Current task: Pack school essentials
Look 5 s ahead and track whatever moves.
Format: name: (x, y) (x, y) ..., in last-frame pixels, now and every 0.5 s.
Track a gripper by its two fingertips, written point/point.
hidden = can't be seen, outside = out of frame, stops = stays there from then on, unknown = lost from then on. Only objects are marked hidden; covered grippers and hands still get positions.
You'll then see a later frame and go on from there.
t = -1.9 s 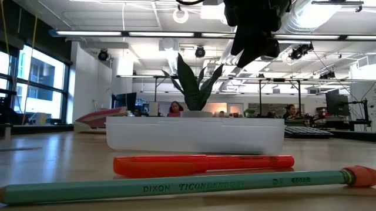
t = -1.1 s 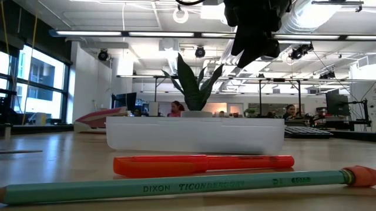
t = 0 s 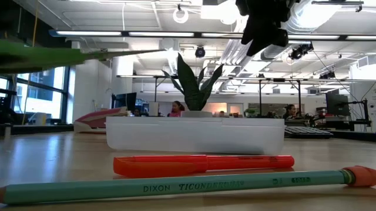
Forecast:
green-handled scissors: (50, 57) (179, 50) (176, 90) (178, 104) (178, 111) (175, 118) (173, 124) (173, 125) (173, 126) (175, 136) (176, 141)
robot's left gripper: (39, 76)/(42, 72) (164, 66)/(170, 61) (160, 102)/(165, 100) (155, 115)/(159, 114) (154, 116)/(161, 114) (159, 115)/(165, 112) (158, 113)/(164, 109) (158, 117)/(163, 115) (153, 125)/(157, 123) (157, 121)/(161, 120) (158, 60)/(162, 53)
robot's right gripper: (243, 45)/(248, 56) (250, 51)/(255, 59) (251, 52)/(256, 61) (254, 54)/(259, 62) (254, 54)/(259, 62) (254, 54)/(259, 62) (254, 54)/(259, 62) (253, 54)/(259, 62) (253, 55)/(258, 62) (253, 55)/(258, 62) (256, 41)/(259, 52)

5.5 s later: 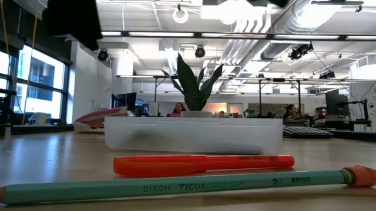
green pencil with orange eraser: (188, 185) (188, 185) (188, 185) (188, 185) (188, 185) (188, 185) (196, 181) (206, 176) (201, 148) (189, 90) (166, 33)
robot's left gripper: (106, 52)/(111, 43) (88, 61)/(92, 52) (78, 62)/(80, 52) (74, 60)/(75, 49) (74, 59)/(75, 48) (73, 59)/(72, 48) (67, 65)/(65, 55) (61, 67)/(59, 60) (84, 50)/(83, 41) (94, 44)/(93, 36) (84, 52)/(82, 47)
robot's right gripper: outside outside outside/(306, 10) outside/(335, 106) outside/(330, 174) outside/(359, 194) outside outside outside (360, 122)/(352, 127) (209, 38)/(212, 43)

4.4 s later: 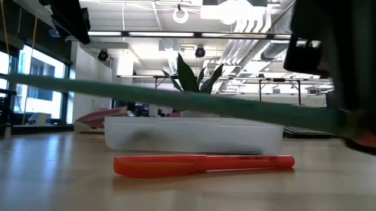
green pencil with orange eraser: (194, 103) (167, 40) (171, 39) (184, 66) (192, 87) (193, 97) (195, 106) (194, 121) (192, 136) (191, 145) (191, 145)
robot's left gripper: (93, 44)/(92, 36) (87, 51)/(85, 45) (82, 56)/(80, 51) (81, 56)/(80, 52) (82, 57)/(82, 52) (84, 57)/(84, 53) (84, 57)/(84, 53) (84, 57)/(84, 53) (84, 56)/(84, 51) (86, 52)/(87, 43) (101, 19)/outside
robot's right gripper: outside (223, 47)/(225, 54) (222, 39)/(224, 40) (237, 70)/(238, 70) (256, 81)/(256, 82) (247, 82)/(248, 83) (246, 103)/(247, 103) (241, 104)/(245, 104) (236, 96)/(242, 96) (228, 53)/(237, 56) (234, 34)/(246, 39)

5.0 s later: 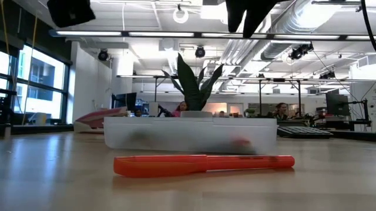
orange pen: (203, 164) (203, 164) (203, 164) (203, 164) (203, 164) (203, 164) (203, 164) (207, 164) (207, 161) (202, 121) (199, 98)
robot's left gripper: (101, 19)/outside outside outside outside (161, 15)/outside (164, 73)/(179, 49) (169, 126)/(185, 119) (164, 163)/(176, 169) (166, 169)/(168, 171) (160, 138)/(159, 139) (155, 75)/(155, 73)
robot's right gripper: (234, 34)/(246, 39) (235, 19)/(247, 25) (242, 14)/(251, 19) (238, 25)/(245, 28) (236, 22)/(243, 25) (238, 12)/(245, 16) (238, 12)/(245, 16) (238, 12)/(245, 16) (238, 12)/(246, 16) (239, 12)/(247, 16) (241, 8)/(249, 13)

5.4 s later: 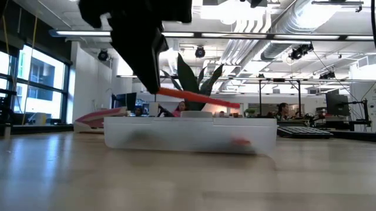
orange pen: (195, 98) (188, 115) (188, 132) (188, 144) stops
robot's left gripper: (163, 92)/(163, 91) (159, 106)/(158, 106) (161, 107)/(160, 106) (167, 101)/(167, 96) (190, 70)/(195, 63) (166, 67)/(171, 61) (136, 45)/(140, 40) (139, 42)/(144, 36) (139, 41)/(144, 36) (138, 42)/(142, 35) (138, 46)/(143, 38)
robot's right gripper: (243, 3)/(252, 9) outside/(256, 4) outside/(259, 2) outside outside (361, 18)/(357, 28) outside outside outside outside outside

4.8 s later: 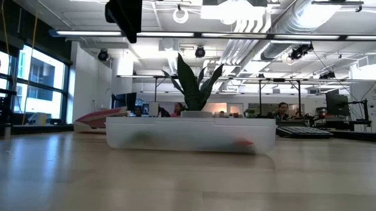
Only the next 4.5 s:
yellow and green crayon box: hidden (371, 76) (323, 15) hidden hidden hidden hidden hidden hidden hidden
robot's left gripper: (137, 44)/(142, 36) (152, 44)/(158, 32) (175, 33)/(180, 17) (191, 4)/outside outside outside outside outside outside outside
robot's right gripper: outside outside (341, 1)/(338, 7) outside outside outside outside outside stops

